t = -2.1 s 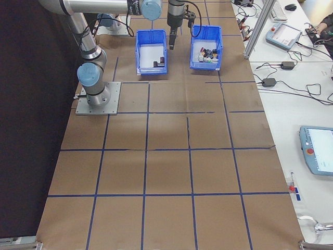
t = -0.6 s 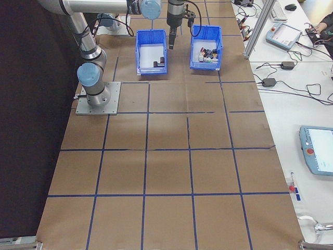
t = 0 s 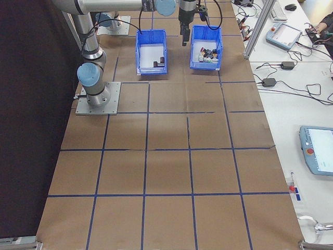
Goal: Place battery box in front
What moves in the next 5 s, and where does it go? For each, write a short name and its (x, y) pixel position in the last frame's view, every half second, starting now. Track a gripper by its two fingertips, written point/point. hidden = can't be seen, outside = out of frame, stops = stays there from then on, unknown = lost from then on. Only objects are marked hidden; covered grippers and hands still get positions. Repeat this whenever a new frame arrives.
blue bin with colorful buttons: (206, 48) (206, 48) (206, 48) (206, 48) (206, 48) (207, 48) (209, 48) (212, 48) (218, 48) (222, 51) (219, 67)
blue bin with dark batteries: (151, 52) (151, 52) (151, 52) (151, 52) (151, 52) (151, 52) (151, 52) (151, 52) (150, 52) (150, 52) (158, 45)
robot's left gripper: outside outside/(156, 2) (137, 6)/(149, 10) (132, 18)/(145, 20) (131, 30)/(144, 30) (130, 36)/(143, 36) (128, 41)/(141, 41) (128, 44)/(141, 44) (133, 48)/(136, 48) (135, 48)/(135, 48) (141, 40)/(141, 40)
robot's right gripper: (182, 35)/(184, 46) (186, 28)/(196, 36) (188, 25)/(201, 29) (189, 28)/(202, 29) (190, 36)/(202, 37) (193, 41)/(200, 42) (198, 40)/(198, 40) (200, 38)/(200, 38) (204, 37)/(204, 37) (209, 42)/(209, 42) (211, 59)/(211, 59)

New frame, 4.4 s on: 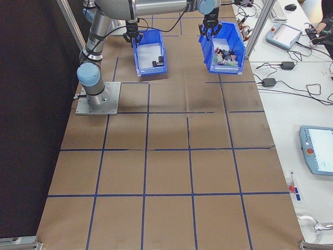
blue bin with colorful buttons: (223, 49) (219, 65) (216, 81) (205, 86) (193, 89) (188, 89) (183, 89) (179, 88) (174, 87) (169, 83) (165, 75)
blue bin with dark batteries: (149, 53) (157, 46) (164, 39) (180, 36) (198, 35) (205, 42) (210, 50) (210, 51) stops
robot's left gripper: (135, 49)/(135, 49) (140, 41)/(140, 41) (151, 31)/(151, 31) (163, 27)/(163, 27) (183, 29)/(183, 29) (196, 38)/(196, 38) (192, 43)/(201, 42) (191, 41)/(202, 39) (187, 26)/(200, 24) (175, 10)/(186, 13) outside/(180, 4)
robot's right gripper: (209, 41)/(209, 41) (211, 56)/(211, 56) (201, 72)/(201, 72) (186, 78)/(186, 78) (174, 81)/(174, 81) (171, 82)/(171, 82) (166, 82)/(166, 82) (162, 82)/(162, 82) (159, 80)/(159, 80) (153, 77)/(153, 77) (150, 68)/(150, 68)

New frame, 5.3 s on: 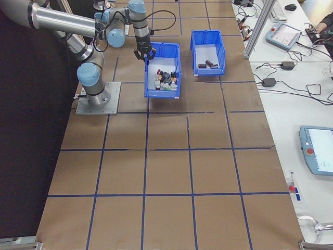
blue bin with colorful buttons: (163, 71) (164, 63) (166, 56) (165, 56) (163, 56) stops
robot's left gripper: outside/(176, 1) outside/(170, 0) outside outside outside outside outside outside stops
robot's right gripper: (148, 64)/(148, 64) (149, 58)/(149, 58) (153, 51)/(153, 51) (152, 49)/(152, 49) (150, 50)/(150, 50) (143, 50)/(155, 50) (146, 45)/(159, 44) (150, 41)/(162, 42) (160, 42)/(171, 47) (171, 39)/(176, 48) (176, 38)/(176, 48)

